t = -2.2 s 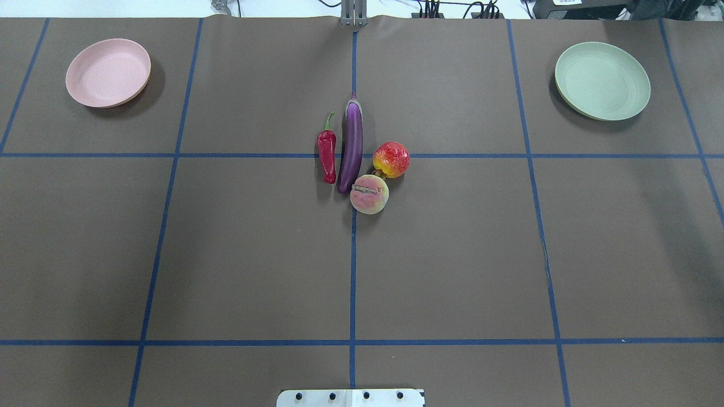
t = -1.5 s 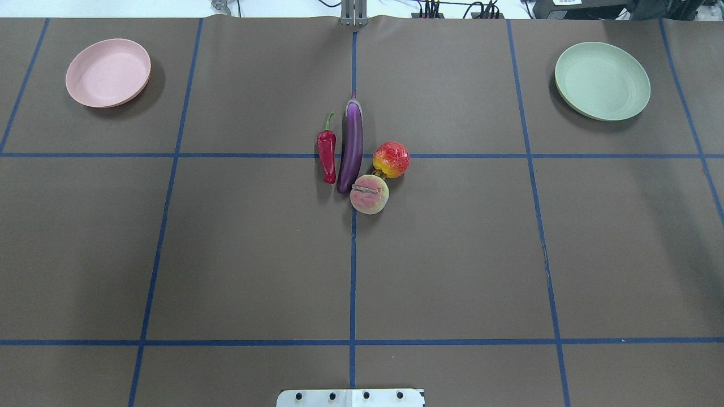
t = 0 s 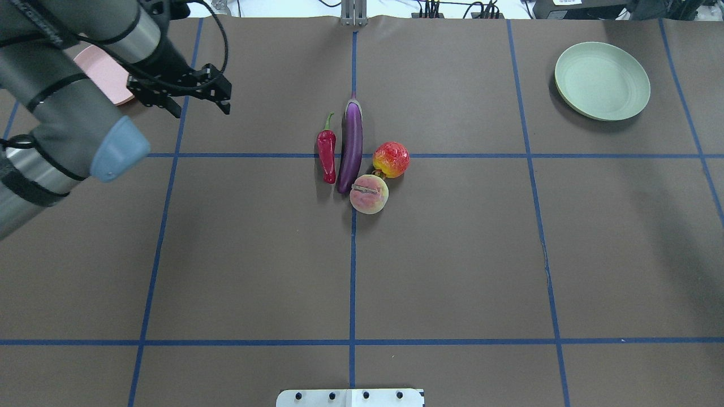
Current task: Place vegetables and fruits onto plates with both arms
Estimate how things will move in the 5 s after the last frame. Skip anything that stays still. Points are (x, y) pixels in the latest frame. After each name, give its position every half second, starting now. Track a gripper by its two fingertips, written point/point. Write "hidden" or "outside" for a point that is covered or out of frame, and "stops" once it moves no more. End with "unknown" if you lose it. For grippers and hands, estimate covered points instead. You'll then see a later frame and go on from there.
red chili pepper: (327, 153) (327, 153) (327, 153) (327, 153) (327, 154) (327, 155) (310, 132) (261, 88) (212, 61) (157, 53) (105, 41)
robot's left gripper: (182, 115)/(226, 112) (271, 132)/(313, 127) (305, 149)/(340, 143) (312, 153)/(338, 150) (314, 156)/(336, 154) (319, 166)/(338, 164) (312, 147)/(324, 146) (254, 89)/(266, 86) (219, 76)/(231, 72) (164, 69)/(177, 66) (105, 56)/(118, 55)
robot's right gripper: outside (712, 121)/outside (683, 122)/(723, 121) (680, 122)/(720, 122) (679, 122)/(719, 121) (679, 120)/(718, 120) (658, 107)/(698, 109) (559, 100)/(600, 106) (458, 121)/(500, 128) (394, 126)/(436, 133) (368, 132)/(409, 140)

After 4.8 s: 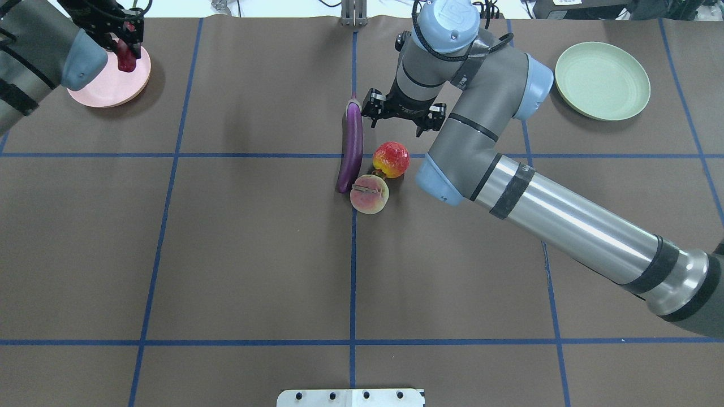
red chili pepper: (118, 42) (90, 40) (85, 42) (83, 46) (88, 57) (89, 66) (88, 67) hidden hidden hidden (88, 67)
red-yellow pomegranate: (391, 159) (391, 159) (391, 159) (392, 158) (398, 137) (426, 99) (472, 62) (536, 43) (589, 33) (616, 46) (632, 55)
robot's left gripper: (127, 59)/(140, 57) (92, 55)/(105, 54) (86, 56)/(99, 55) (83, 56)/(96, 55) (87, 65)/(100, 65) (88, 73)/(101, 74) (77, 60)/(107, 63) (105, 25)/(149, 28) (227, 46)/(271, 42) (308, 103)/(349, 99) (321, 125)/(360, 124)
robot's right gripper: (376, 127)/(416, 135) (367, 143)/(406, 150) (370, 153)/(410, 160) (374, 158)/(409, 164) (381, 136)/(414, 143) (405, 99)/(438, 107) (449, 60)/(485, 65) (524, 36)/(562, 33) (571, 33)/(608, 27) (603, 48)/(638, 38) (613, 62)/(648, 53)

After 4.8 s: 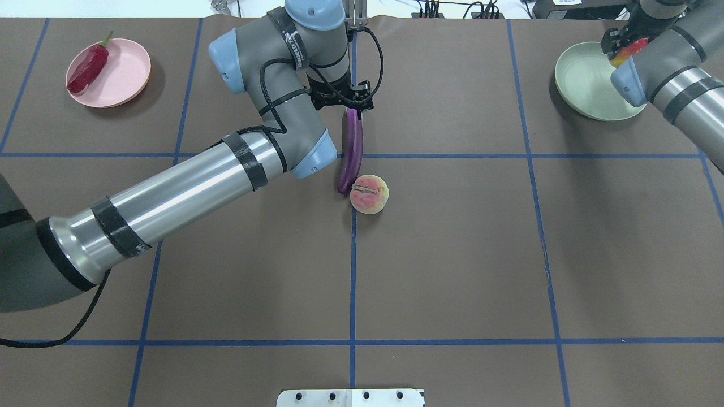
purple eggplant: (352, 145) (352, 145) (352, 145) (352, 145) (352, 145) (353, 141) (340, 103) (308, 55) (230, 20) hidden hidden
red-yellow pomegranate: (631, 53) (634, 58) (636, 63) (636, 68) (635, 67) hidden (638, 81) hidden (638, 81) stops
robot's left gripper: (317, 117)/(357, 116) (324, 131)/(363, 131) (333, 140)/(371, 139) (336, 145)/(369, 145) (343, 148)/(365, 148) (346, 146)/(362, 145) (333, 111)/(349, 110) (297, 69)/(315, 67) (226, 22)/(244, 22) outside outside
robot's right gripper: (610, 57)/(645, 48) (615, 66)/(649, 57) (617, 69)/(651, 59) (615, 72)/(649, 62) (613, 70)/(649, 60) (607, 53)/(649, 41) (585, 40)/(628, 31) (518, 58)/(560, 58) (436, 98)/(477, 104) (386, 130)/(427, 140) (362, 162)/(403, 172)

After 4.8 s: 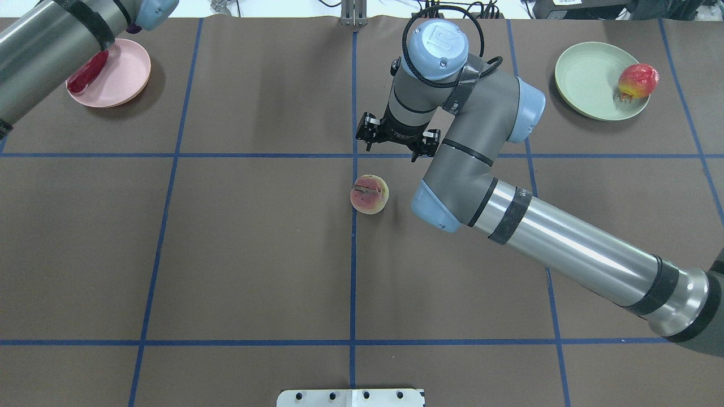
pink-yellow peach: (369, 194) (369, 194) (369, 194) (371, 179) (373, 160) (376, 142) (383, 125) (417, 100) (493, 61) (559, 36) (597, 41)
robot's left gripper: outside outside outside outside outside/(117, 4) (104, 25)/(121, 29) (95, 36)/(112, 43) (86, 9)/(127, 31) outside/(132, 16) outside/(144, 5) (79, 18)/(128, 35)
robot's right gripper: (370, 149)/(411, 159) (355, 176)/(395, 186) (352, 189)/(391, 198) (351, 187)/(384, 196) (352, 162)/(386, 173) (360, 135)/(394, 147) (364, 120)/(399, 133) (381, 99)/(415, 112) (456, 58)/(492, 63) (537, 33)/(574, 29) (583, 39)/(618, 29)

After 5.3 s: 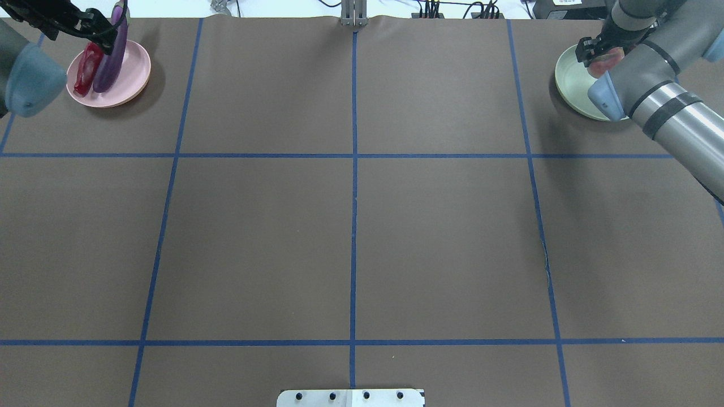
pink-yellow peach: (605, 61) (593, 80) (585, 90) (583, 87) (578, 82) stops
robot's left gripper: (59, 36)/(109, 51) (20, 32)/(76, 49) outside/(34, 39) outside outside outside outside outside outside outside outside
robot's right gripper: (585, 64)/(619, 54) (577, 82)/(612, 73) (578, 65)/(620, 57) (629, 64)/(677, 56) (711, 93)/outside outside outside outside outside outside outside

